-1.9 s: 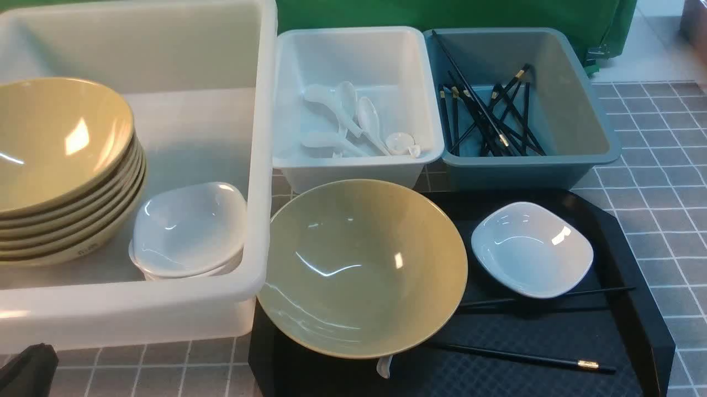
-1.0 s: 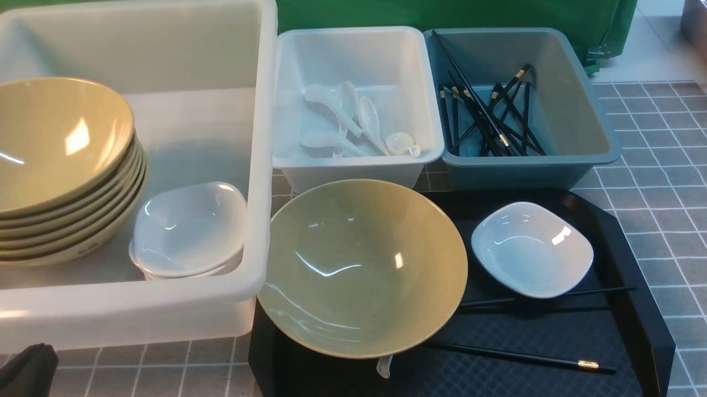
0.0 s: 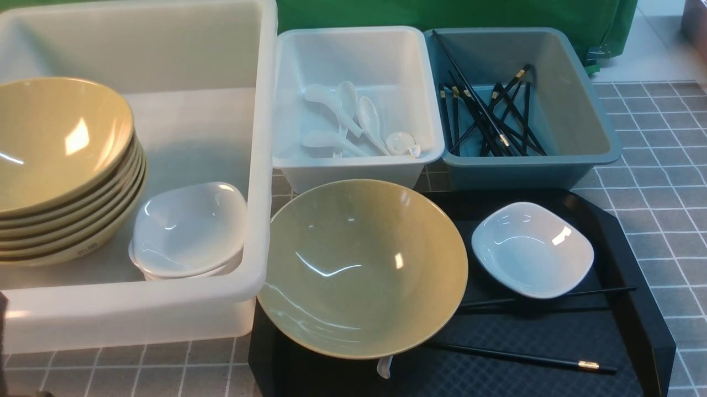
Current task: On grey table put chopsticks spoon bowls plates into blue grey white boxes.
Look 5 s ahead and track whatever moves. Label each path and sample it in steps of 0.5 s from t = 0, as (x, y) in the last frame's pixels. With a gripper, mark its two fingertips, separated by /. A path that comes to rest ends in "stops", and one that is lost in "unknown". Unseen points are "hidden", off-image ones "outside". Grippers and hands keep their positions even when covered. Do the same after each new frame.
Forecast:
large tan bowl: (361, 268) (361, 268) (361, 268) (361, 268) (367, 271) (393, 285) (402, 279) (413, 250) (423, 221) (97, 35) (68, 81)
white soup spoon: (391, 312) (391, 312) (391, 312) (391, 312) (398, 314) (425, 322) (433, 320) (456, 310) (479, 300) stops
black chopstick with gold band: (529, 299) (529, 299) (529, 299) (529, 299) (535, 299) (558, 300) (565, 302) (569, 302) stops
robot's left gripper: outside outside outside (272, 125)/(272, 125) (417, 258)/(417, 258) (489, 301)/(490, 301) (352, 180)/(383, 202) (348, 228)/(370, 244) (375, 172)/(376, 173) outside outside
robot's right gripper: outside outside outside outside outside (706, 315)/outside (705, 317)/outside (702, 317)/(705, 315) (702, 316)/(705, 315) (688, 314)/(691, 313) (653, 323)/(656, 322)

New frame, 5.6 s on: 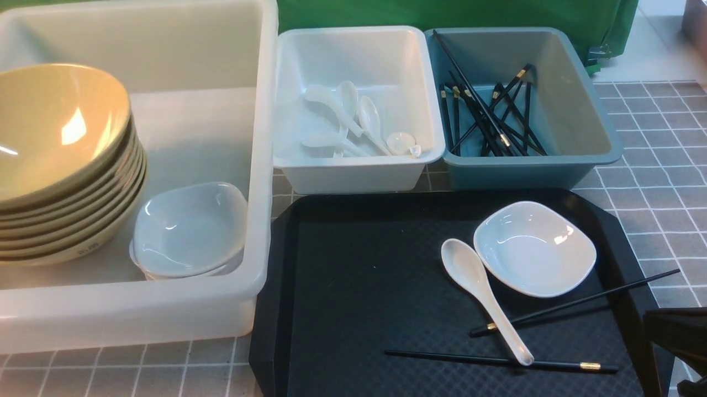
white soup spoon: (484, 298) (484, 298) (475, 299) (444, 235) (391, 48) (338, 105) (331, 103) stops
small white square dish: (535, 249) (535, 249) (535, 249) (534, 249) (532, 248) (532, 248) (529, 249) (514, 255) (368, 138) (217, 188) (187, 227)
robot's left gripper: outside outside (50, 382)/(50, 382) (62, 310)/(62, 310) (63, 300)/(63, 300) (71, 305)/(71, 305) (78, 304)/(78, 304) (78, 304)/(78, 304) (59, 296)/(59, 296) (50, 298)/(50, 298) (51, 300)/(51, 300)
robot's right gripper: (652, 327)/(655, 326) (605, 343)/(620, 336) (510, 334)/(540, 316) (494, 323)/(499, 319) (413, 81)/(422, 77) (437, 149)/(469, 124) (560, 227)/(597, 211) (537, 250)/(550, 246) (458, 107)/(462, 105) (207, 170)/(218, 165) (228, 149)/(259, 113)

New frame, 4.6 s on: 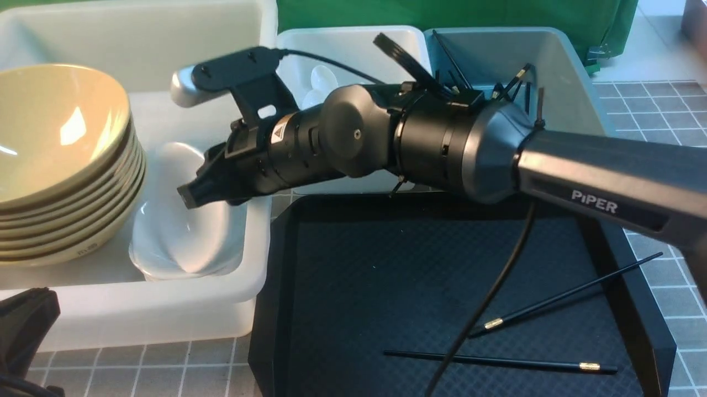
small white square dish: (188, 208) (187, 227) stops
black chopstick with gold band: (564, 294) (564, 294) (557, 294) (506, 290) (450, 287) (450, 286) (477, 209) (515, 103) (513, 116) stops
robot's right gripper: (206, 180)/(224, 172) (293, 119)/(321, 76) (559, 332)/(571, 291) (520, 340)/(526, 310) (486, 272)/(487, 268) (443, 297)/(454, 282) (443, 201)/(445, 196) (502, 68)/(529, 62) (515, 347)/(527, 323) (510, 395)/(514, 372) (488, 344)/(489, 341)

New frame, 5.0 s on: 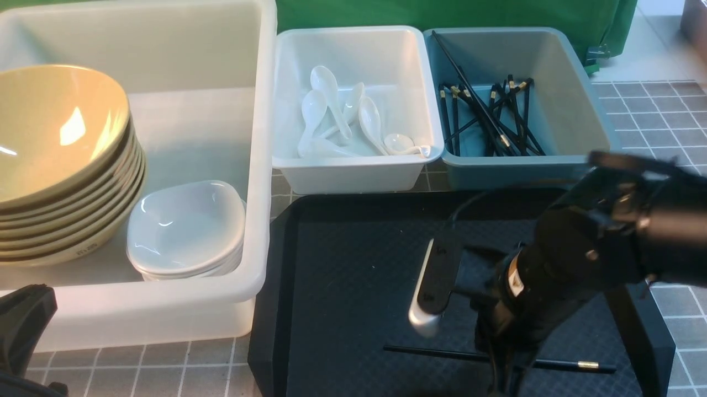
black chopstick with gold band: (499, 358) (495, 351) (469, 275) (491, 93) (492, 114) stops
robot's left gripper: (47, 296)/(47, 296) (48, 296)/(48, 296) (48, 296)/(48, 296) (44, 296)/(44, 296) (43, 296)/(43, 296) (43, 296)/(43, 296) (43, 296)/(43, 296) (43, 296)/(43, 296) (44, 296)/(44, 296) (44, 296)/(44, 296) (48, 310)/(48, 310)
robot's right gripper: (489, 350)/(489, 347) (493, 377)/(499, 352) (443, 238)/(446, 232) (485, 29)/(510, 22) outside (635, 272)/(639, 269) (645, 339)/(649, 336) outside outside stops

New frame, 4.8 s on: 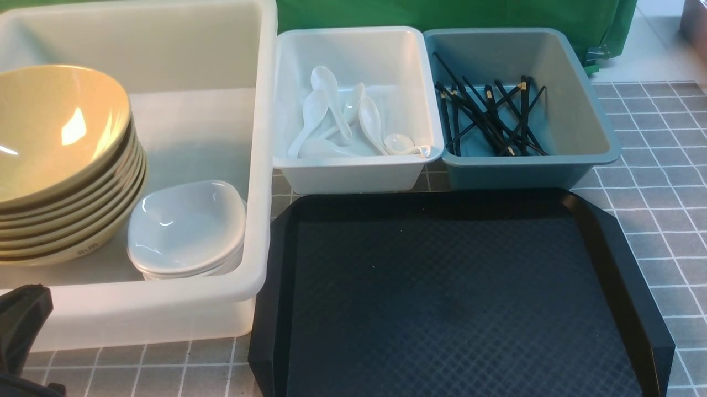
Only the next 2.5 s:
robot's left gripper: (44, 296)/(44, 296) (9, 314)/(9, 314) (54, 356)/(54, 356) stops

